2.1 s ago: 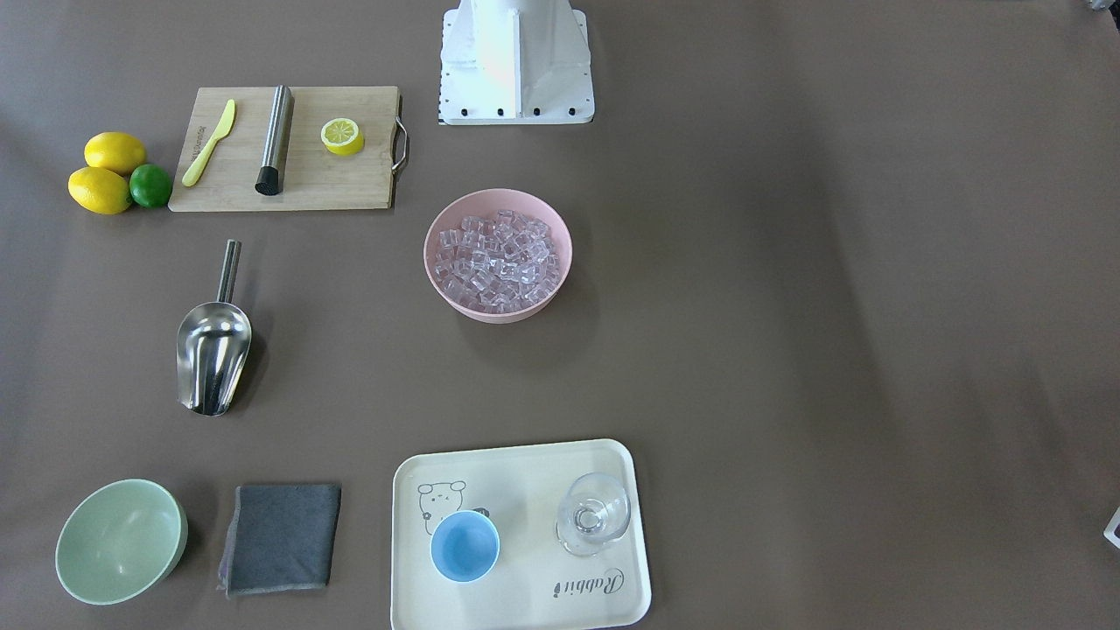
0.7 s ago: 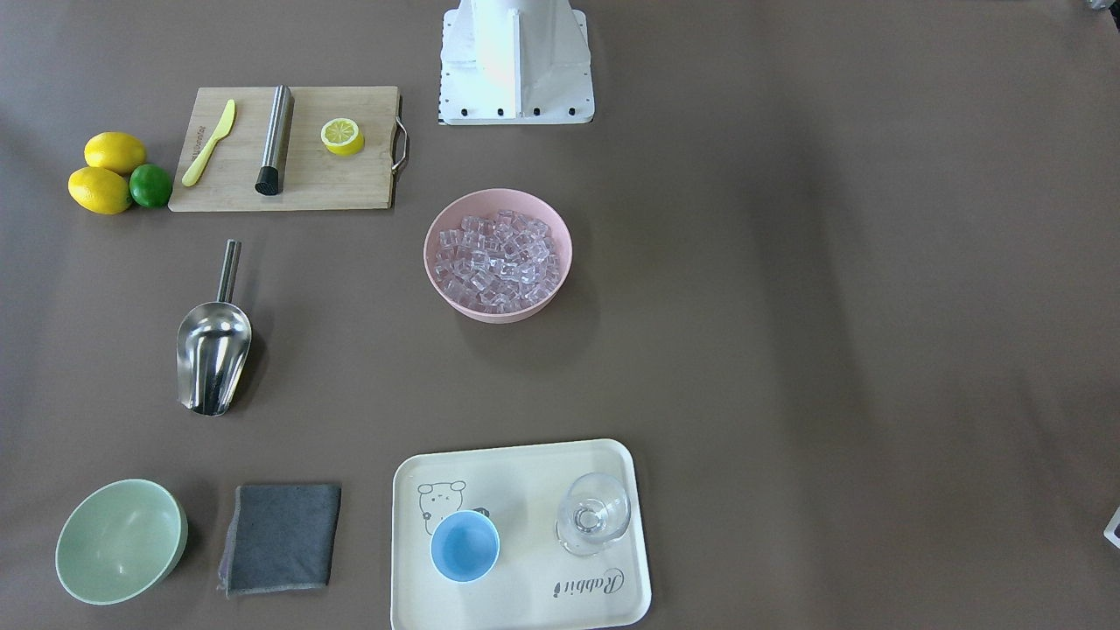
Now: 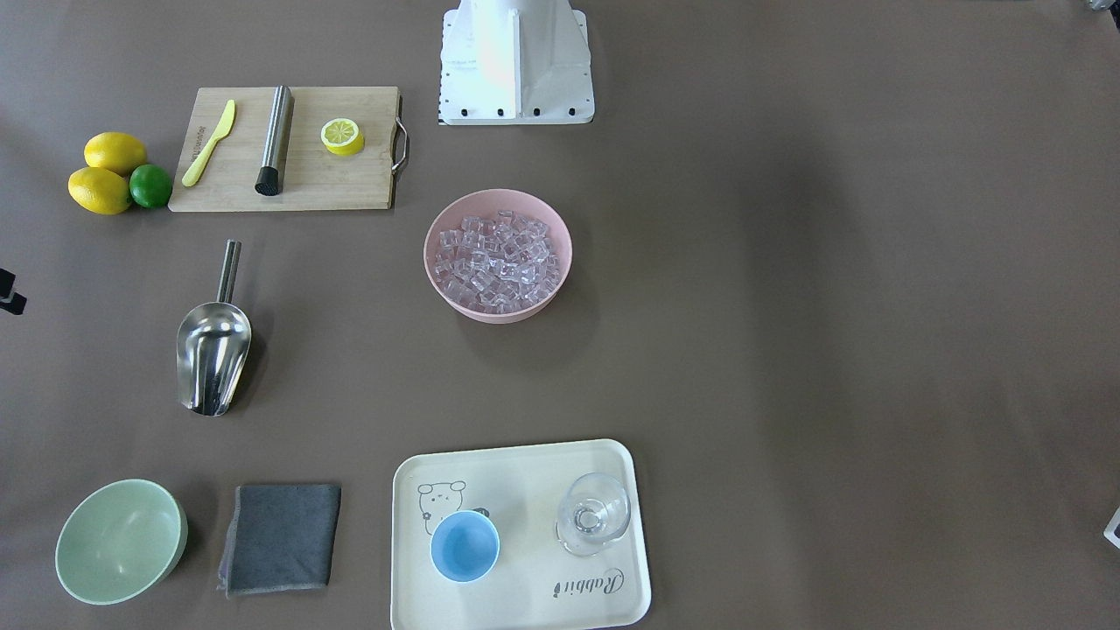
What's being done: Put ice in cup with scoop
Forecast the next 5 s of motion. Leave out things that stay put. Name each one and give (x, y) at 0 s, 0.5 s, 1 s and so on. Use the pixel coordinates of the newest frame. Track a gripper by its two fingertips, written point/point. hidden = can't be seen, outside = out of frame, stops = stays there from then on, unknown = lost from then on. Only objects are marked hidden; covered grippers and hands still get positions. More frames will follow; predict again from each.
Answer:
metal scoop: (215, 341) (215, 341) (215, 341) (215, 341) (215, 341) (211, 341) (211, 339) (217, 334) (223, 329) (249, 294) (282, 251)
robot's left gripper: outside/(1115, 239) outside/(1069, 241) (1042, 257)/(980, 233) (874, 271)/(825, 228) (716, 257)/(686, 204) (636, 261)/(617, 208) (610, 295)/(602, 243) (582, 315)/(578, 262) (574, 322)/(571, 269) (564, 319)/(562, 266) (551, 312)/(551, 259)
robot's right gripper: (23, 308)/outside (184, 292)/(119, 293) (257, 267)/(197, 266) (261, 272)/(202, 270) (265, 270)/(208, 267) (256, 275)/(221, 274) (242, 279)/(229, 278) (246, 280)/(232, 280) (243, 271)/(228, 274) (259, 243)/(243, 250) (247, 195)/(234, 205)

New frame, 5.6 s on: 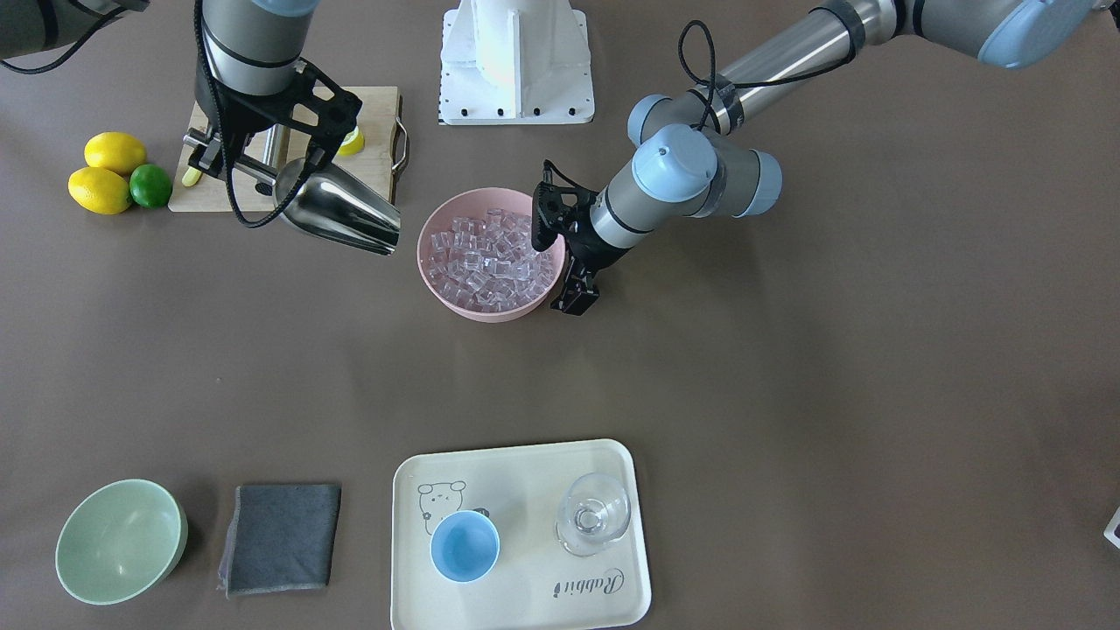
metal scoop: (320, 200) (360, 204) (387, 209) (395, 216) (404, 222) (423, 231) (442, 240) (455, 248) (469, 256) (478, 261) (483, 263)
pink bowl of ice: (492, 254) (492, 254) (492, 254) (492, 254) (492, 254) (492, 254) (495, 255) (502, 258) (509, 261) stops
single clear ice cube: (529, 283) (529, 283) (529, 283) (529, 283) (529, 283) (529, 283) (532, 285) (541, 288) (550, 291) (556, 294) (558, 296)
small cluster of ice cubes: (497, 266) (497, 266) (497, 266) (497, 266) (497, 266) (500, 268) (507, 272) (519, 277) (531, 283) (538, 286) (540, 288)
robot's left gripper: (549, 309)/(549, 256) (549, 309)/(549, 256) (549, 309)/(549, 256) (550, 308)/(550, 256) (550, 308)/(550, 256) (550, 308)/(550, 256) (550, 309)/(550, 256) (552, 309)/(552, 257) (577, 313)/(575, 260) (587, 310)/(585, 257) (574, 306)/(572, 252)
robot's right gripper: (232, 163)/(224, 176) (279, 172)/(273, 186) (303, 177)/(298, 191) (314, 188)/(309, 202) (324, 191)/(319, 205) (348, 202)/(344, 215) (369, 213)/(365, 226) (390, 225)/(386, 238) (404, 232)/(399, 244) stops

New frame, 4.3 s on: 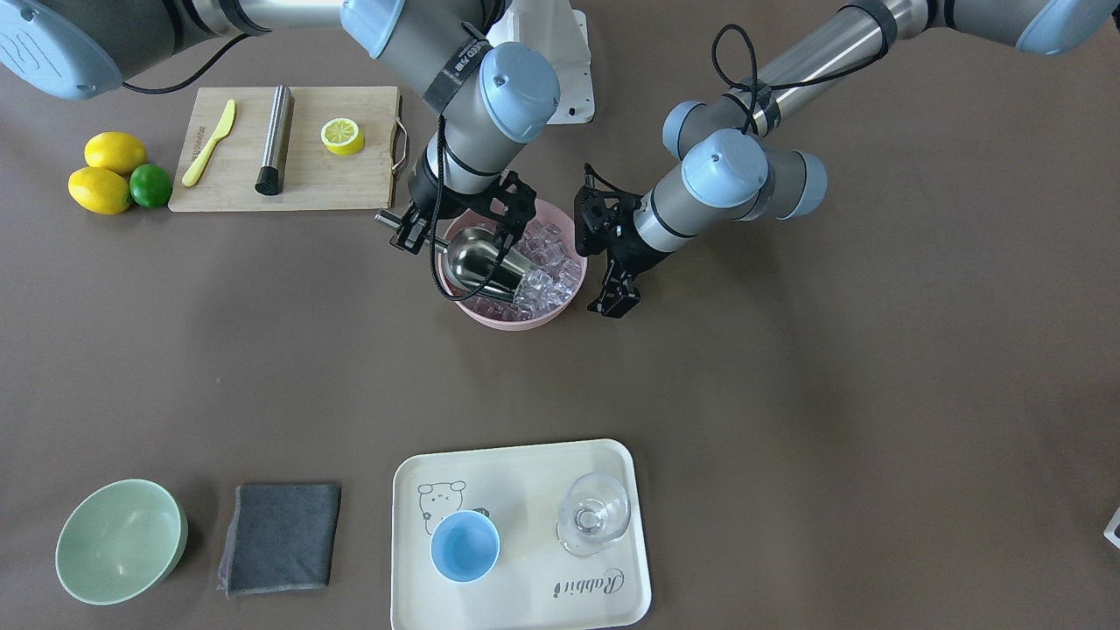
metal scoop: (476, 261) (481, 262) (485, 263) (488, 261) (487, 253) (469, 255) (388, 292) (313, 330) (316, 386) (318, 442) (371, 460)
single clear ice cube: (555, 292) (557, 295) (559, 298) (570, 307) (597, 329) (619, 347) stops
small cluster of ice cubes: (537, 285) (539, 287) (541, 289) (542, 288) (539, 281) (516, 280) (414, 305) (322, 331) (322, 379) (322, 427) (374, 446)
robot's left gripper: (586, 311)/(584, 258) (582, 309)/(580, 255) (570, 304)/(569, 251) (570, 306)/(568, 252) (570, 306)/(569, 253) (571, 306)/(569, 253) (574, 308)/(572, 254) (622, 306)/(615, 248) (767, 318)/(737, 257) (905, 332)/(854, 279) (1022, 322)/(957, 281)
robot's right gripper: (404, 232)/(399, 244) (402, 228)/(396, 240) (414, 233)/(407, 243) (420, 231)/(413, 241) (433, 227)/(425, 237) (417, 223)/(408, 233) (361, 249)/(348, 258) (291, 288)/(274, 296) (267, 333)/(249, 339) (305, 354)/(286, 360) (352, 361)/(334, 367)

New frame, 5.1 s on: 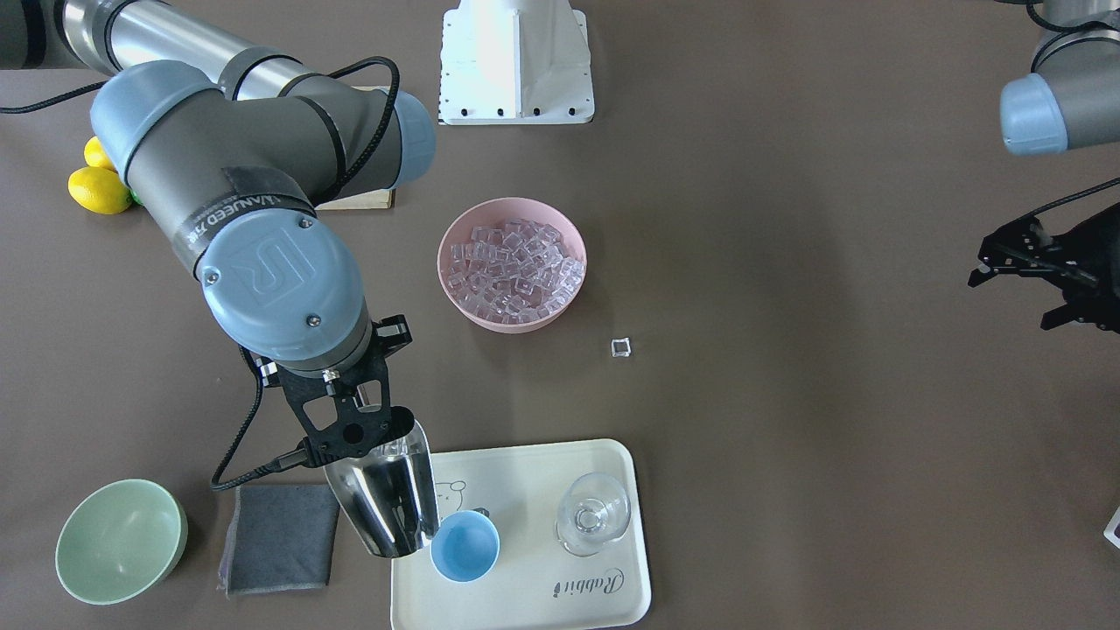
metal scoop: (376, 462) (392, 457) (407, 451) (422, 447) (432, 456) (378, 462) (303, 467) (201, 423) (129, 356) (175, 308) (215, 308)
small cluster of ice cubes: (380, 448) (399, 462) (418, 477) (438, 494) (463, 542) (469, 555) stops
robot's left gripper: (1036, 320)/(970, 281) outside/(1063, 261) outside/(1115, 216) outside outside outside outside outside outside stops
robot's right gripper: (358, 361)/(339, 367) (384, 345)/(366, 350) (393, 323)/(375, 327) (400, 329)/(382, 334) (403, 336)/(385, 341) (403, 341)/(384, 347) (315, 363)/(294, 369) (203, 321)/(181, 324) (160, 257)/(141, 258) (202, 234)/(186, 234) (250, 238)/(235, 237)

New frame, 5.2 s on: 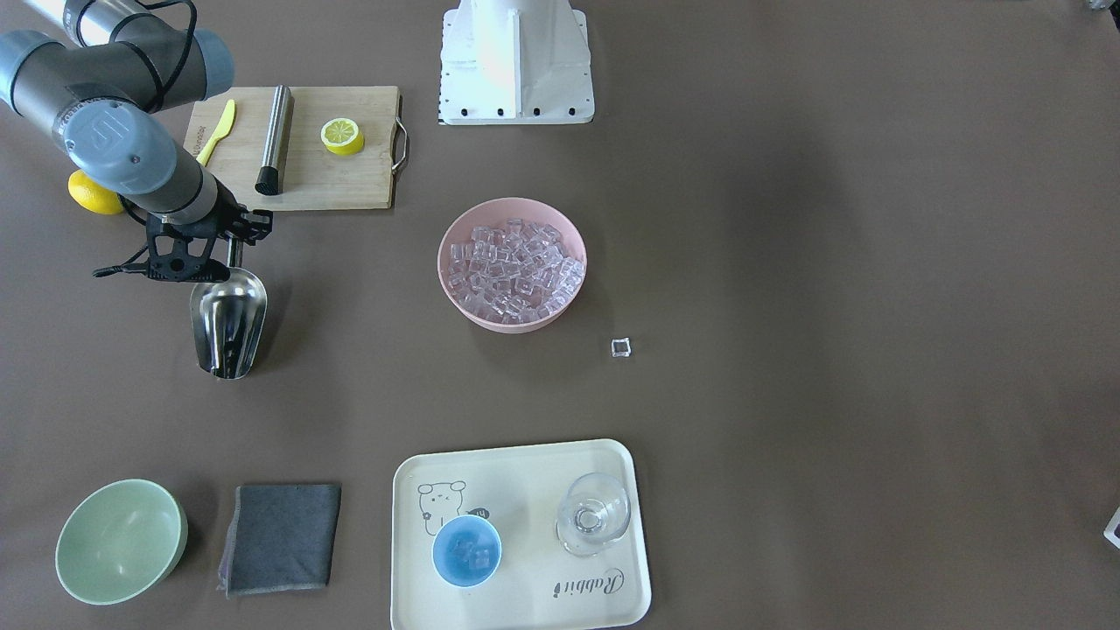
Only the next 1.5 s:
robot's right gripper: (254, 239)/(240, 238) (257, 241)/(242, 240) (267, 246)/(225, 245) (182, 271)/(109, 265)

